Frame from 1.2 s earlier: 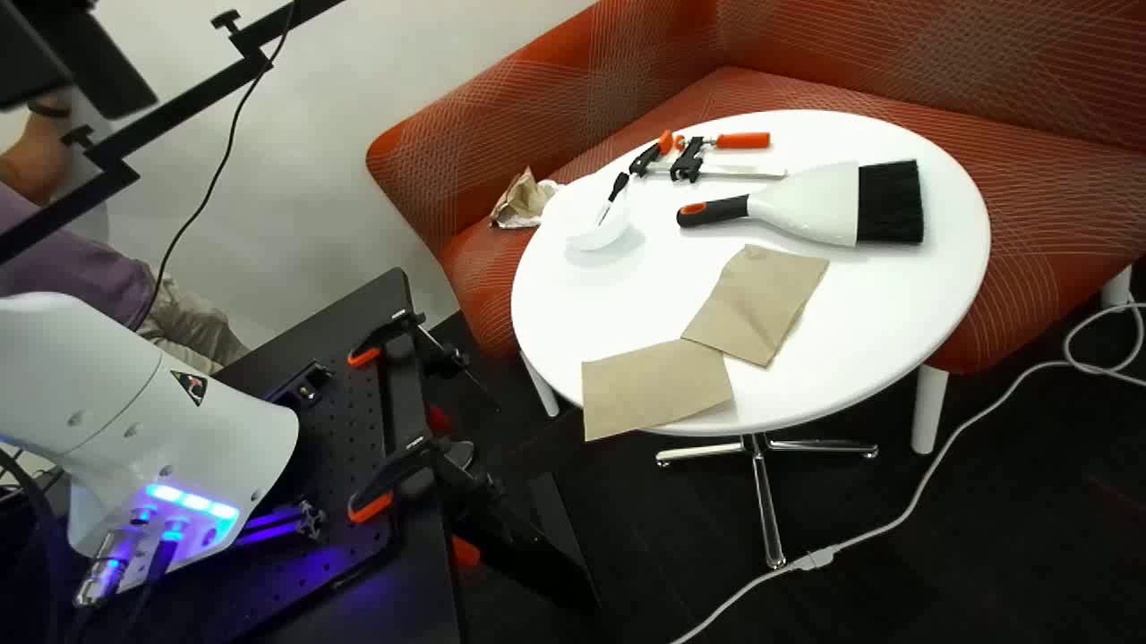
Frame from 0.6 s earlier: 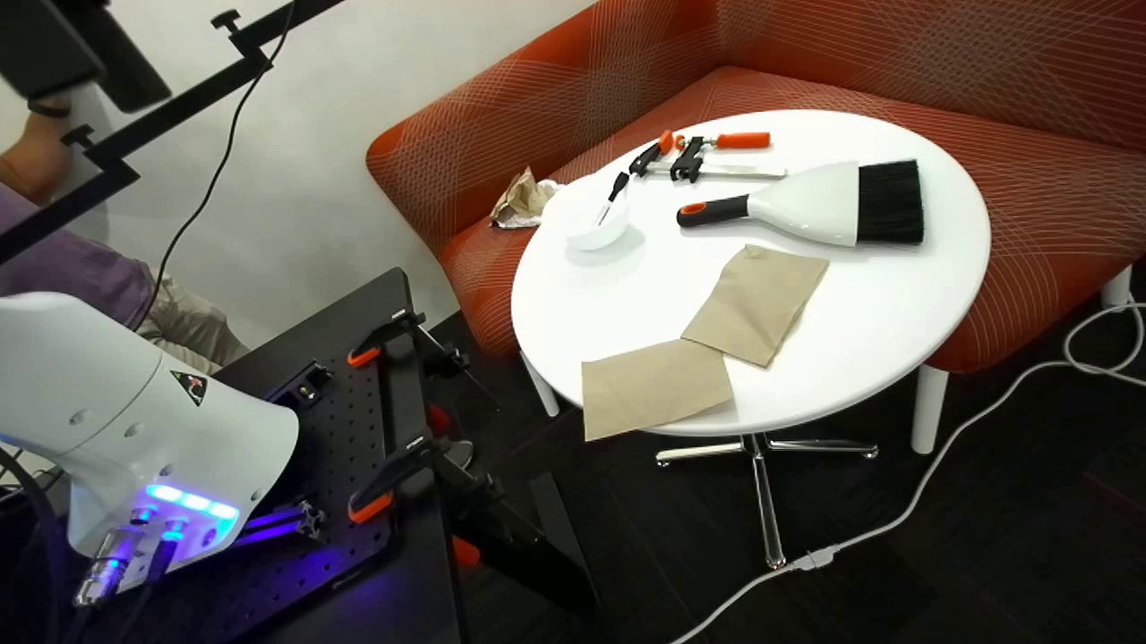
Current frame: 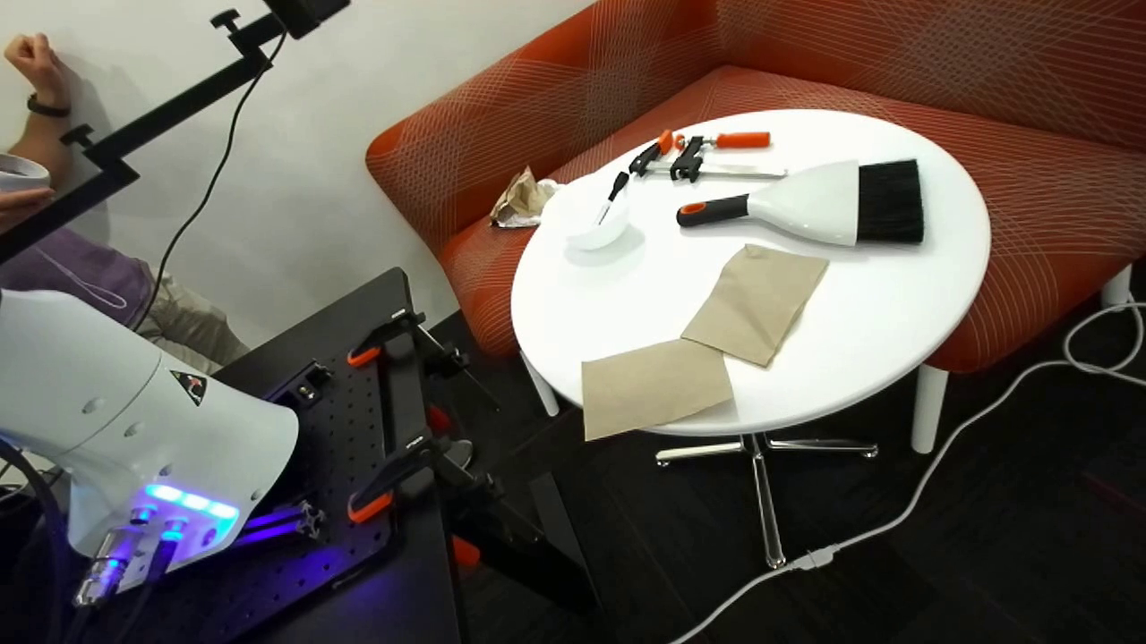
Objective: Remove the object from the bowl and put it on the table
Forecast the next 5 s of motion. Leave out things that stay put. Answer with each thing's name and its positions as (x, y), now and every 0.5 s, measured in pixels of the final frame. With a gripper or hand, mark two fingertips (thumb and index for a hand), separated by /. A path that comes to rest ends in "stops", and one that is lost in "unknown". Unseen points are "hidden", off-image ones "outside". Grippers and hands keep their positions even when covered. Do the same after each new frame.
human hand on the left: (21, 179)/(50, 193) (45, 180)/(73, 192) (59, 173)/(86, 184) outside outside (5, 243)/(34, 256) (27, 254)/(64, 264) (45, 263)/(84, 273) (62, 271)/(103, 281) (68, 282)/(111, 293) (76, 287)/(116, 298)
gripper: (342, 9)/(313, 29) (464, 40)/(429, 51) (502, 68)/(464, 70) (504, 67)/(464, 68) (515, 70)/(478, 71) (535, 111)/(502, 110) (559, 154)/(524, 146) (576, 173)/(541, 161) (588, 179)/(565, 170) (603, 190)/(582, 181) (608, 203)/(591, 194)

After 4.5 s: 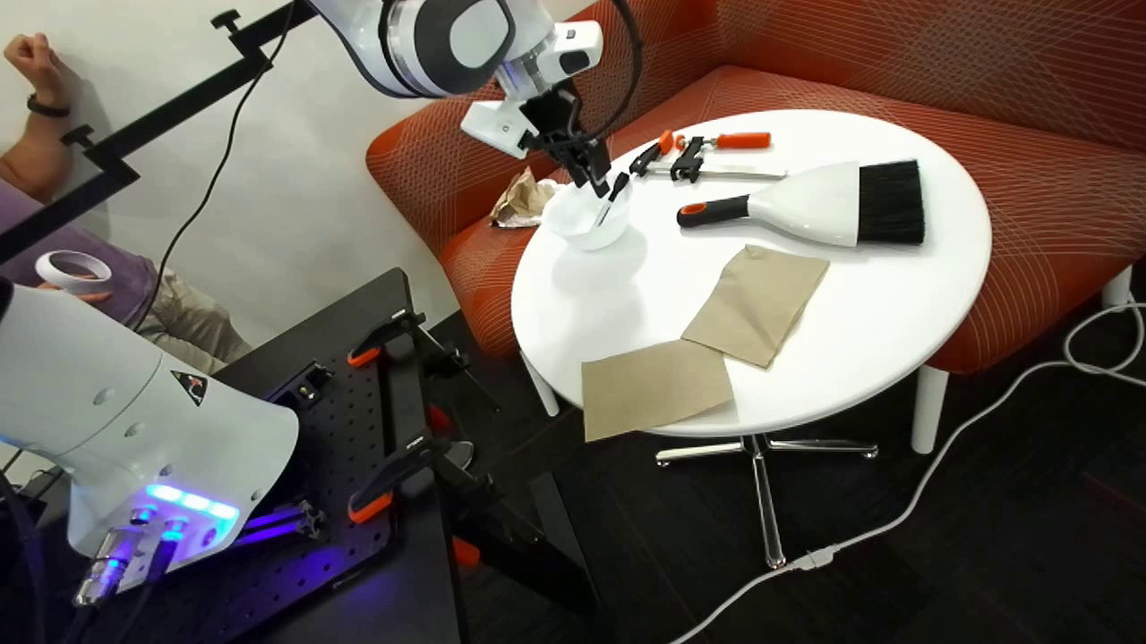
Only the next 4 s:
black and white marker: (611, 199) (611, 199) (611, 199) (607, 194) (603, 181) (617, 167) (623, 178) (615, 244) (620, 272)
gripper: (604, 191)/(583, 182) (608, 203)/(591, 195) (605, 205)/(601, 203) (608, 204)/(604, 202) (598, 169)/(594, 167) (602, 123)/(597, 121) (625, 180)/(621, 178) (612, 247)/(611, 242) (622, 281)/(621, 269)

